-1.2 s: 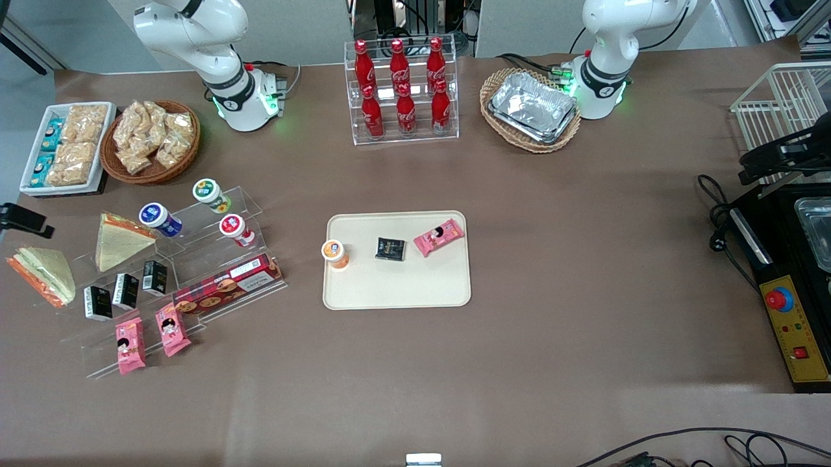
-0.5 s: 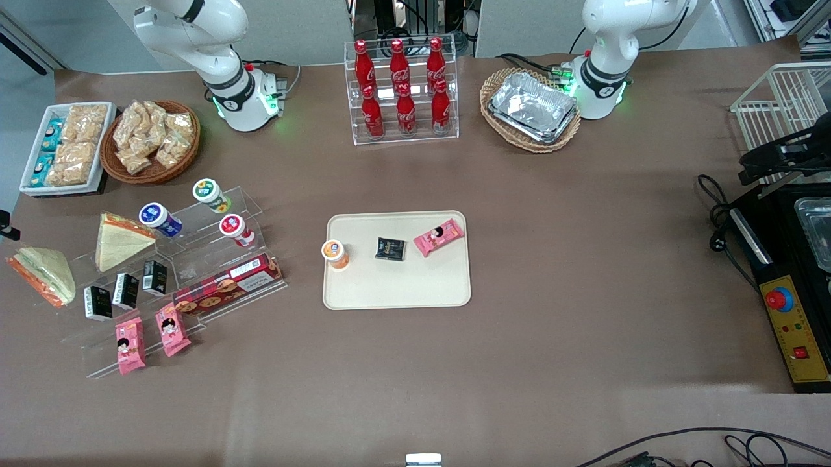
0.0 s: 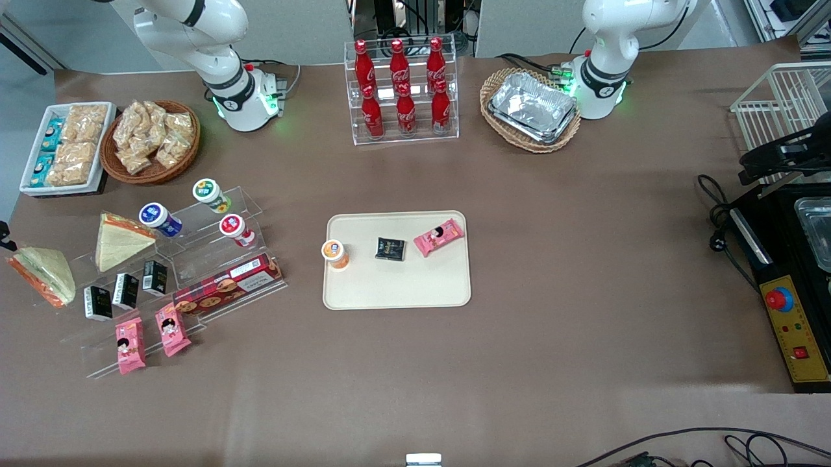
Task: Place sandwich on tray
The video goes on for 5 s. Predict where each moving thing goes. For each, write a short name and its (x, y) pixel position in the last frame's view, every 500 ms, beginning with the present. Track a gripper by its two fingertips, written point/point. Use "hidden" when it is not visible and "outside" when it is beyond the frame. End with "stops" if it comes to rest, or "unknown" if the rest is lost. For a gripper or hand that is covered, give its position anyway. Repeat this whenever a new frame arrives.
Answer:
wrapped triangular sandwich: (44, 275) (44, 275) (44, 275) (42, 277) (35, 281) (54, 291) (166, 299) (268, 300) (341, 299) (390, 296) (396, 290)
black robot gripper: (10, 250)/(16, 244) (27, 260)/(38, 254) (37, 267)/(50, 258) (36, 273)/(52, 262) (21, 276)/(37, 268) (36, 285)/(51, 276) (145, 295)/(161, 282) (252, 300)/(265, 285) (334, 303)/(343, 287) (390, 303)/(395, 287) (397, 297)/(401, 282)

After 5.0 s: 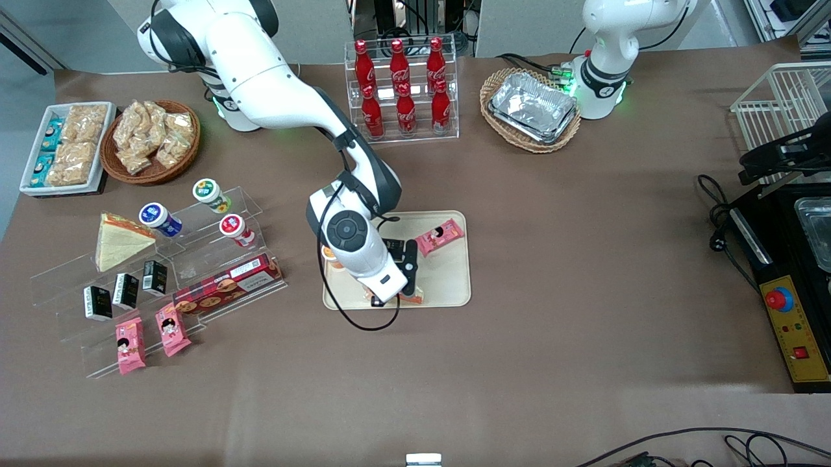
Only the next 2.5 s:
black robot gripper: (397, 297)/(401, 282) (400, 293)/(404, 276) (399, 297)/(404, 272) (391, 297)/(397, 271) (363, 287)/(368, 263) (295, 262)/(308, 239)

